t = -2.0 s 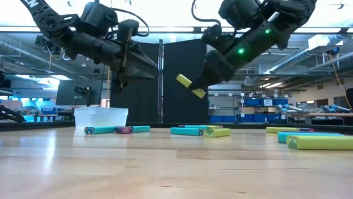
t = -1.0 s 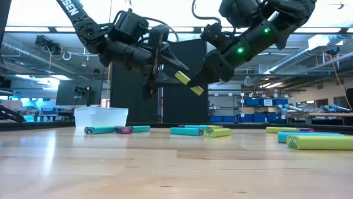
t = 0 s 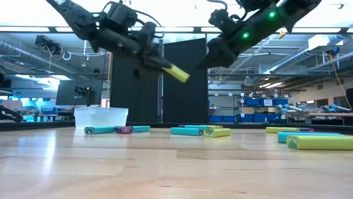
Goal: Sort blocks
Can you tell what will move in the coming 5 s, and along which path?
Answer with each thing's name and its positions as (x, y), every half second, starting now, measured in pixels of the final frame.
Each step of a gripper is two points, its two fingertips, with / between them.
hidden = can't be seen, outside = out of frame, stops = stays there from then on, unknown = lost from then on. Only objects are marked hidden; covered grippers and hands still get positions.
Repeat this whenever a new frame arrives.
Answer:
yellow block: (174, 71) (122, 89) (108, 107) (99, 122) (98, 125) stops
robot's left gripper: (168, 70)/(169, 67) (117, 86)/(120, 85) (103, 104)/(106, 103) (100, 110)/(105, 110) (99, 107)/(105, 108) (96, 94)/(102, 95) (118, 103)/(118, 103) (103, 100)/(104, 100) (127, 76)/(127, 76) (133, 68)/(134, 67) (133, 68)/(134, 68)
robot's right gripper: (198, 69)/(202, 66) (201, 73)/(206, 71) (203, 76)/(207, 73) (202, 76)/(207, 74) (202, 79)/(206, 78) (202, 79)/(206, 78) (202, 79)/(202, 79) (203, 80)/(203, 80) (203, 86)/(204, 87) (202, 101)/(204, 102) (198, 116)/(200, 116)

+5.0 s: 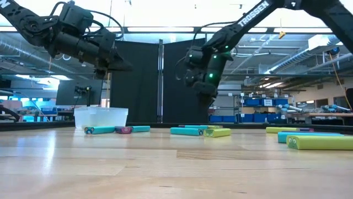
teal block: (196, 128) (196, 128) (196, 128) (199, 128) (211, 86) (263, 44) (341, 40) hidden hidden hidden hidden
robot's right gripper: (198, 116)/(200, 116) (201, 125)/(203, 123) (201, 130)/(203, 130) (205, 128)/(206, 128) (221, 83)/(222, 85) (278, 38)/(279, 43) outside outside outside outside outside

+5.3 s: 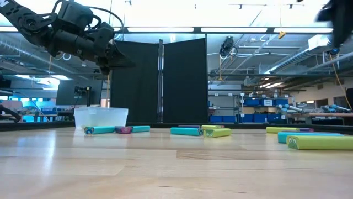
teal block: (100, 130) (100, 130) (100, 130) (99, 130) (97, 129) (94, 130) (94, 119) (111, 98) (152, 64) (194, 30) (197, 30)
robot's left gripper: (136, 64)/(136, 64) (136, 59)/(136, 58) (125, 74)/(125, 73) (112, 89)/(114, 83) (93, 124)/(101, 121) (86, 135)/(94, 134) (81, 132)/(83, 132) (121, 92)/(122, 87) (166, 46)/(164, 34) (193, 34)/(190, 23) (196, 35)/(192, 24)
robot's right gripper: (345, 43)/(338, 48) (255, 96)/(254, 97) (241, 101)/(240, 102) (238, 99)/(237, 100) (235, 98)/(235, 98) (235, 97)/(234, 98) (234, 97)/(233, 97) (209, 68)/(208, 70) (198, 40)/(196, 43) (202, 20)/(196, 27) (203, 19)/(200, 23)

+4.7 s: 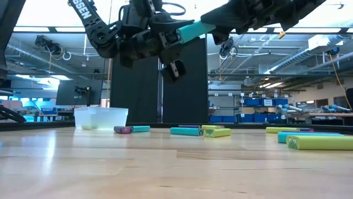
teal block: (196, 30) (221, 27) (256, 22) hidden hidden hidden hidden hidden hidden hidden hidden
robot's left gripper: (196, 35)/(192, 23) (199, 43)/(192, 25) (199, 54)/(191, 36) (199, 47)/(191, 31) (198, 50)/(191, 35) (198, 48)/(192, 34) (194, 35)/(188, 25) (189, 40)/(187, 37) (181, 51)/(181, 50) (178, 52)/(178, 52) (178, 53)/(178, 53)
robot's right gripper: (202, 19)/(197, 25) (210, 14)/(207, 19) (327, 17)/(322, 25) outside outside outside outside (289, 89)/(289, 89) (261, 103)/(262, 103) (269, 118)/(272, 118) (272, 132)/(277, 130)

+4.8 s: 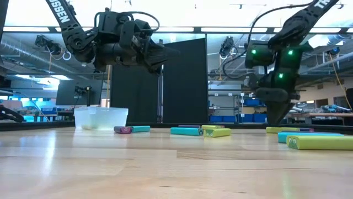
yellow block: (282, 130) (281, 130) (232, 81) (203, 48) (202, 39) (201, 30) (200, 24) (200, 23) (184, 33) (138, 56) (109, 90)
robot's left gripper: (178, 53)/(178, 53) (178, 54)/(178, 53) (180, 57)/(180, 56) (186, 53)/(186, 44) (199, 34)/(197, 21) (200, 29)/(198, 17) (204, 24)/(202, 13) (204, 21)/(203, 15) (193, 31)/(193, 27) (131, 62)/(132, 60) (105, 93)/(106, 94)
robot's right gripper: (272, 127)/(277, 125) (269, 133)/(272, 132) (209, 71)/(211, 74) (196, 33)/(197, 38) (196, 20)/(196, 25) (196, 17)/(196, 23) (196, 14)/(195, 19) (196, 10)/(196, 15) (198, 11)/(199, 24) (206, 25)/(206, 35) (206, 28)/(206, 37)

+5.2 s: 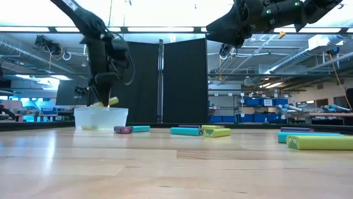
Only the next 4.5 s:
yellow block: (105, 103) (105, 118) (106, 120) (107, 122) stops
purple block: (189, 127) (189, 127) (189, 127) (189, 127) (189, 127) (189, 127) (191, 125) (183, 106) (169, 89) (159, 81)
robot's left gripper: (104, 105)/(105, 105) (106, 118)/(108, 118) (114, 111)/(117, 111) (137, 82)/(140, 79) (144, 74)/(145, 69) (145, 73)/(146, 68) (145, 72)/(148, 65) (143, 78)/(148, 69) (151, 88)/(156, 79) (157, 86)/(162, 76)
robot's right gripper: (206, 29)/(207, 38) (207, 32)/(207, 40) (208, 40)/(209, 48) (207, 83)/(213, 86) (191, 111)/(195, 111) (193, 128)/(195, 127) (195, 130)/(196, 129) (191, 107)/(192, 105) (178, 92)/(178, 89) (170, 86)/(171, 83)

